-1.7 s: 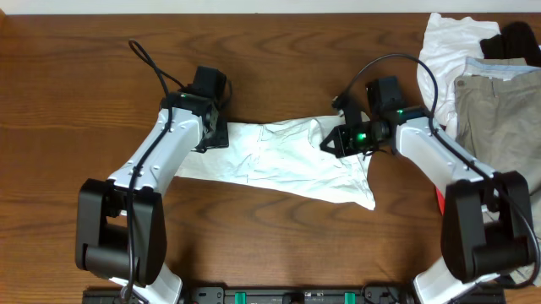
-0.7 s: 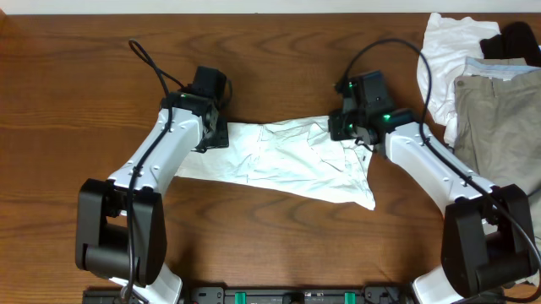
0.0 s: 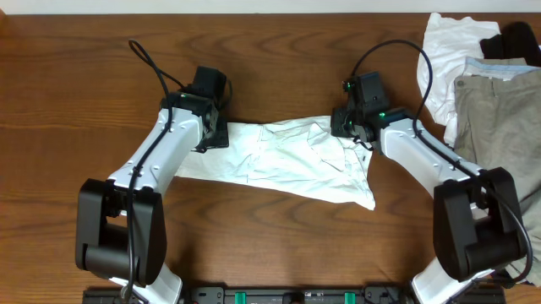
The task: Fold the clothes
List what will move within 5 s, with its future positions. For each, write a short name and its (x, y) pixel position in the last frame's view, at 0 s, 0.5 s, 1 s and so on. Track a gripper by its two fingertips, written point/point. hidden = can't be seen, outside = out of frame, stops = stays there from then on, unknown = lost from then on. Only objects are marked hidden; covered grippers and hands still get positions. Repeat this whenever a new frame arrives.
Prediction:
white garment: (286, 158) (286, 159) (286, 168) (287, 171) (287, 171) (287, 171) (287, 171) (287, 171) (286, 171) (286, 168) (285, 166)
robot's right gripper: (337, 121)/(344, 121) (344, 139)/(344, 139) (361, 167)/(361, 167) (357, 194)/(360, 195) (363, 179)/(370, 180) (368, 193)/(374, 194) (361, 206)/(368, 207) (363, 209)/(370, 210) (361, 208)/(368, 209) (359, 186)/(359, 187) (353, 168)/(354, 168)

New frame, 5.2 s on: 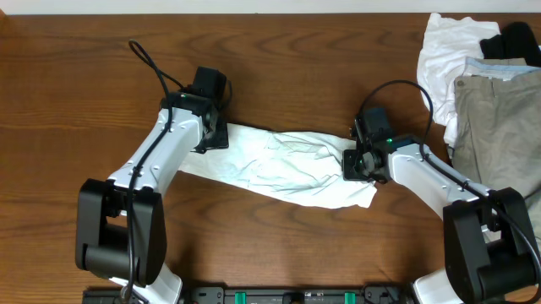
robot's right gripper: (352, 171)/(353, 171) (363, 146)/(366, 146) (372, 198)/(376, 198) (365, 203)/(376, 203) (365, 198)/(365, 198) (352, 147)/(353, 147) (347, 164)/(355, 164) (358, 130)/(373, 128) (356, 184)/(368, 183) (348, 186)/(360, 184) (351, 196)/(362, 195)

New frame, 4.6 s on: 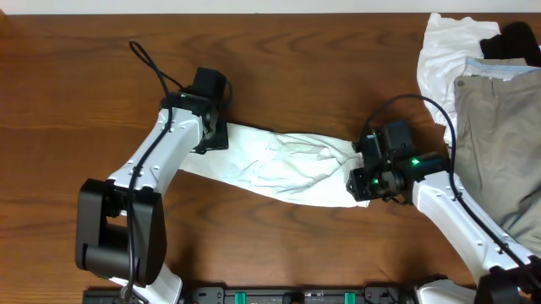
white garment: (285, 166) (287, 167) (289, 167) (289, 167) (285, 165) (279, 161) (281, 160) (289, 160) (298, 160) (286, 158) (281, 157)
robot's left gripper: (194, 140)/(218, 139) (194, 140)/(218, 139) (194, 140)/(218, 139) (194, 140)/(218, 139) (194, 140)/(218, 139) (194, 140)/(218, 139) (194, 141)/(218, 140) (166, 133)/(192, 128) (142, 141)/(164, 128) stops
robot's right gripper: (348, 188)/(361, 185) (352, 195)/(363, 195) (373, 183)/(389, 185) (371, 191)/(392, 197) (351, 174)/(369, 182) (338, 162)/(354, 171) (352, 169)/(352, 169) (408, 145)/(408, 145) (340, 135)/(340, 135) (285, 141)/(285, 141) (254, 149)/(268, 146)

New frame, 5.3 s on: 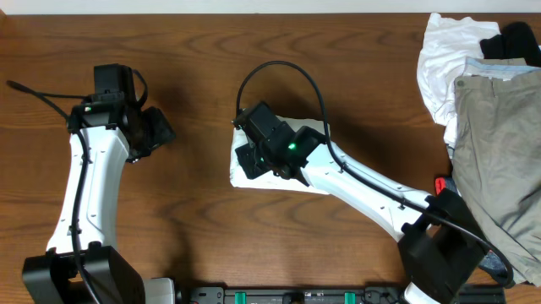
white garment: (281, 155) (281, 156) (281, 156) (281, 156) (281, 156) (281, 156) (275, 154) (271, 153) stops
robot's left gripper: (144, 143)/(166, 130) (144, 143)/(166, 130) (144, 143)/(166, 130) (148, 143)/(170, 130) (236, 134)/(259, 131) (281, 155)/(302, 157) (260, 156)/(282, 158) (234, 139)/(258, 138) (198, 140)/(228, 132) (216, 164)/(244, 152) (232, 161)/(257, 148)
robot's right gripper: (240, 161)/(257, 153) (259, 137)/(274, 131) (250, 160)/(258, 157) (257, 135)/(268, 132) (329, 111)/(339, 111) (319, 122)/(330, 121) (322, 159)/(331, 158) (315, 170)/(322, 169) (319, 127)/(322, 126) (289, 142)/(291, 141) (287, 150)/(290, 149)

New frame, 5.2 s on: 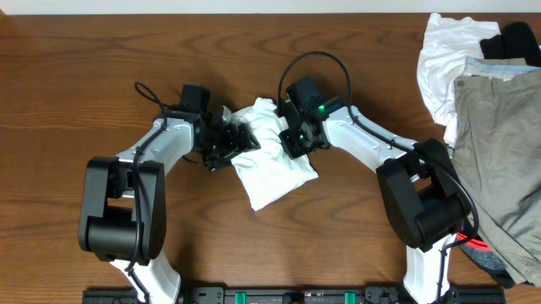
white garment: (269, 152) (272, 153) (238, 144) (150, 127) (85, 129) (86, 147) (91, 155) (91, 155) (86, 158) (81, 157) (81, 153)
robot's left gripper: (237, 158)/(261, 147) (251, 159)/(259, 156) (231, 157)/(232, 156) (131, 129)/(133, 128) (61, 134)/(62, 132) (70, 168)/(80, 134) (93, 170)/(101, 131) (76, 134)/(87, 100) (75, 172)/(74, 139) (59, 176)/(51, 146) (52, 127)/(55, 100)
robot's right gripper: (287, 150)/(290, 149) (287, 150)/(290, 149) (307, 142)/(311, 141) (346, 112)/(351, 110) (347, 117)/(353, 115) (349, 122)/(354, 121) (349, 123)/(355, 121) (349, 123)/(355, 121) (352, 125)/(358, 124) (352, 125)/(358, 123) (351, 123)/(362, 120)

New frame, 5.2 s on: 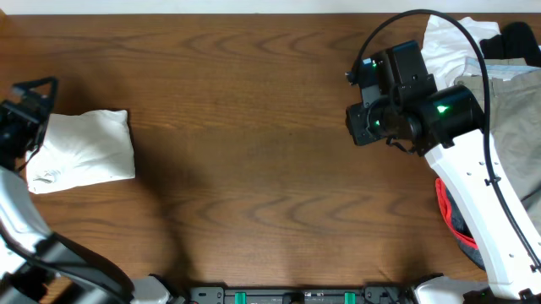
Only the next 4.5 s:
robot's left gripper: (41, 108)/(51, 82) (167, 92)/(205, 87) (178, 114)/(223, 116) (152, 170)/(202, 175) (148, 187)/(199, 194) stops
robot's right gripper: (349, 122)/(363, 118) (329, 101)/(370, 88) (363, 88)/(399, 86) (382, 156)/(433, 149) (399, 219)/(449, 214) (403, 220)/(454, 216) (417, 199)/(469, 199) (393, 179)/(442, 174) (400, 184)/(447, 183) (401, 184)/(448, 183)

